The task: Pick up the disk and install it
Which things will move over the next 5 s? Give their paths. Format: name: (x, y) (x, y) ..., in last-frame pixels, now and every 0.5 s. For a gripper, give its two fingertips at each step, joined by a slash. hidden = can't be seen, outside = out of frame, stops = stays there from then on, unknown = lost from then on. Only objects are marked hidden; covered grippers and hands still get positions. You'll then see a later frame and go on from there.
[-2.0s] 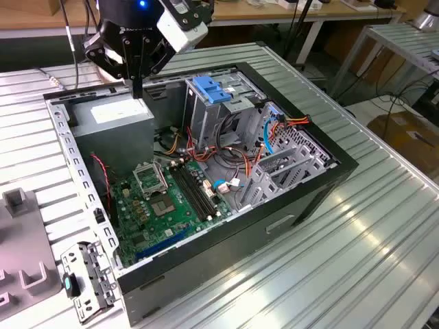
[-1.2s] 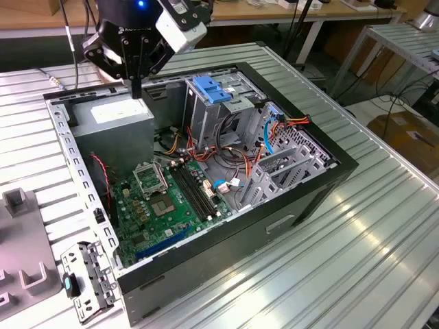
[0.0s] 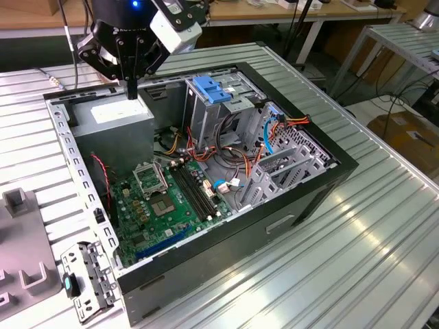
gripper: (134, 100)/(134, 100) (133, 100)/(132, 100) (131, 100)/(130, 101) (128, 101)/(128, 101) (125, 102)/(125, 102) (123, 102)/(122, 103) (120, 103)/(119, 103) (116, 104)/(115, 104) (111, 105)/(110, 105) (110, 105)/(110, 105) (99, 108)/(98, 108)

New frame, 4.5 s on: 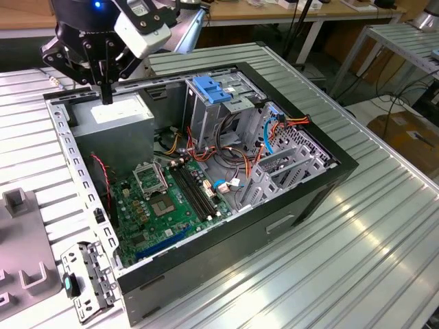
gripper: (110, 105)/(110, 105) (99, 108)/(98, 108) (91, 110)/(91, 110) (88, 110)/(88, 110) (83, 111)/(82, 111) (78, 112)/(77, 112) (73, 114)/(72, 114) (67, 115)/(66, 115) (61, 116)/(61, 116) (54, 118)/(54, 118) (47, 120)/(46, 120)

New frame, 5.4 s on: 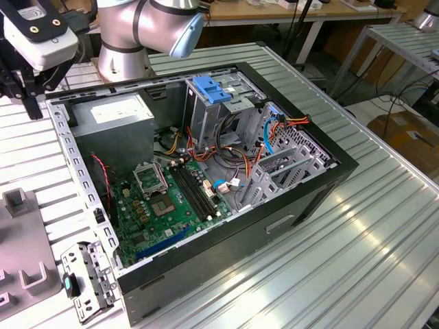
gripper: (40, 121)/(39, 121) (30, 123)/(30, 124) (16, 126)/(15, 126) outside outside outside outside outside outside outside outside

